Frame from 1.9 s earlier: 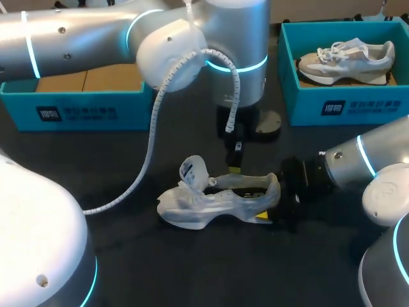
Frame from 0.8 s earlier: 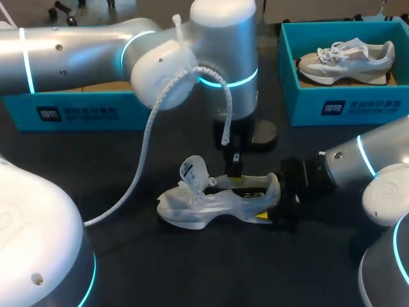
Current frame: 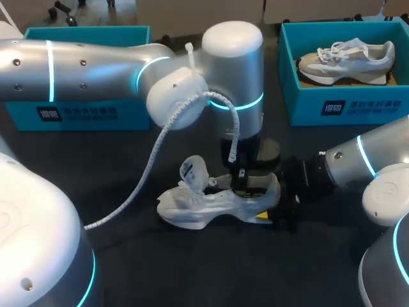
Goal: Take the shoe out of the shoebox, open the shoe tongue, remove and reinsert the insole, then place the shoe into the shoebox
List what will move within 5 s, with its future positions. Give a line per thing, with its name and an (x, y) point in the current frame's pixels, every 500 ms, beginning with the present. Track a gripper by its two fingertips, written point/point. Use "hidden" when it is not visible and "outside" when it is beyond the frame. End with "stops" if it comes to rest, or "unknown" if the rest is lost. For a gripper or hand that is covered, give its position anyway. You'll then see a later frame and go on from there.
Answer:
blue and black insole: (225, 200) (225, 200) (225, 200) (225, 200) (225, 200) (225, 199) (225, 196) (226, 192) (228, 190) stops
robot's left gripper: (241, 193)/(241, 194) (242, 201)/(241, 201) (243, 200)/(241, 209) (243, 200)/(239, 211) (240, 203)/(239, 205) (238, 199)/(238, 200) (233, 190)/(232, 191) (229, 182)/(228, 183) (238, 182)/(238, 182) (246, 178)/(241, 189) (248, 179)/(242, 192)

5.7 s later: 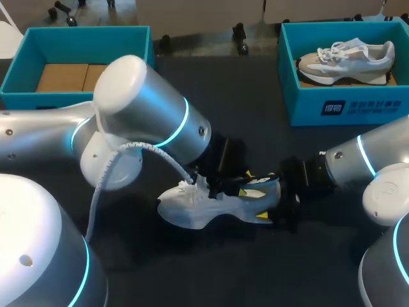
blue and black insole: (231, 189) (233, 188) (238, 183) (246, 173) (253, 162) (257, 153) (261, 144) (262, 141) (274, 127) (288, 110) (291, 91)
robot's left gripper: (246, 178)/(243, 192) (250, 180)/(249, 189) (254, 178)/(254, 180) (263, 164)/(263, 166) (273, 151)/(272, 153) (281, 131)/(281, 133) (278, 123)/(278, 125) (278, 123)/(278, 125) (288, 106)/(288, 107) (305, 71)/(306, 71) (307, 42)/(307, 42)

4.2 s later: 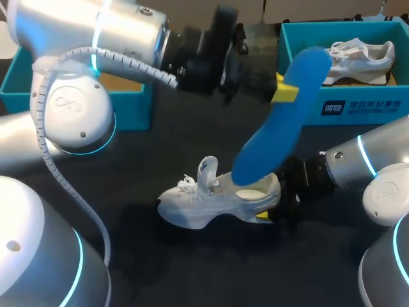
blue and black insole: (281, 120) (293, 104) (289, 83) (263, 93) (245, 107) (239, 112) stops
robot's left gripper: (297, 91)/(297, 92) (310, 63)/(310, 63) (296, 37)/(296, 37) (265, 50)/(264, 49) (244, 62)/(243, 61) (238, 67)/(238, 67) stops
robot's right gripper: (258, 216)/(257, 191) (258, 216)/(257, 191) (258, 216)/(257, 191) (258, 216)/(257, 191) (258, 216)/(257, 191) (258, 216)/(257, 191) (259, 219)/(257, 191) (261, 214)/(261, 187) (265, 211)/(266, 183) (269, 207)/(270, 177) (271, 203)/(273, 173)

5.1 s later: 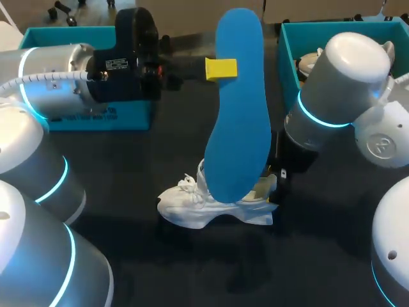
white sneaker: (217, 200) (217, 200) (217, 200) (217, 200) (217, 200) (217, 200) (217, 199) (217, 198) (217, 195) (216, 183) (215, 178)
robot's right gripper: (271, 202)/(273, 173) (269, 202)/(272, 173) (271, 202)/(273, 171) (270, 202)/(272, 171) (269, 202)/(271, 171) (259, 188)/(261, 157) (245, 187)/(246, 158) (238, 184)/(238, 173) (236, 183)/(236, 182) (239, 178)/(240, 177) (238, 180)/(239, 179)

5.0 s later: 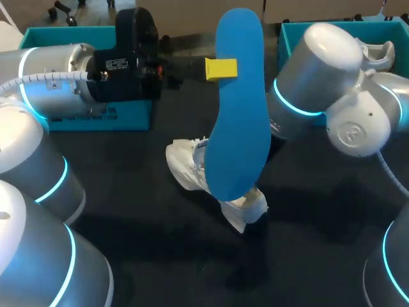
white sneaker: (215, 178) (222, 180) (228, 171) (226, 174) (224, 183) (224, 187) stops
blue and black insole: (239, 109) (239, 109) (239, 109) (239, 109) (239, 109) (239, 109) (239, 109) (239, 109) (239, 109) (239, 109) (237, 101)
robot's left gripper: (238, 67)/(237, 67) (238, 67)/(237, 67) (238, 67)/(237, 67) (238, 67)/(237, 67) (238, 67)/(237, 67) (238, 67)/(237, 67) (238, 67)/(237, 67) (238, 67)/(237, 67) (238, 67)/(237, 67) (238, 67)/(237, 67) (234, 75)/(233, 76)
robot's right gripper: (238, 180)/(239, 179) (245, 183)/(245, 182) (243, 181)/(244, 180) (236, 187)/(237, 187) (231, 194)/(234, 194) (218, 183)/(243, 187) (218, 179)/(247, 185) (232, 164)/(255, 174) (258, 131)/(274, 149) (284, 111)/(294, 134) (299, 100)/(305, 123)

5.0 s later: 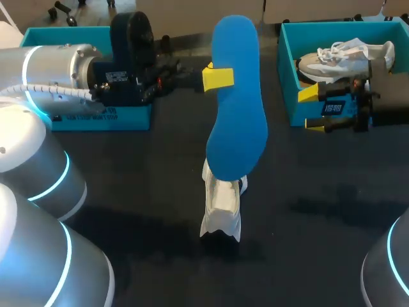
blue and black insole: (237, 101) (236, 85) (240, 78) (240, 79) (237, 80) (234, 80) (237, 87) (247, 90) (255, 89) (254, 92) (252, 104)
robot's left gripper: (234, 75)/(233, 76) (230, 65)/(230, 67) (234, 68)/(234, 71) (234, 67)/(234, 70) (229, 76)/(229, 79) (225, 83)/(224, 85) (227, 102)/(227, 103) (240, 99)/(240, 100) (249, 102)/(249, 103) (245, 100)/(239, 114) (224, 98)/(207, 123)
robot's right gripper: (299, 100)/(305, 123) (299, 100)/(306, 123) (299, 91)/(303, 121) (293, 65)/(294, 98) (279, 62)/(282, 96) (278, 62)/(280, 96) (274, 62)/(276, 96) (262, 62)/(264, 91) (259, 71)/(260, 76) (260, 77)/(260, 79) (257, 91)/(257, 93)

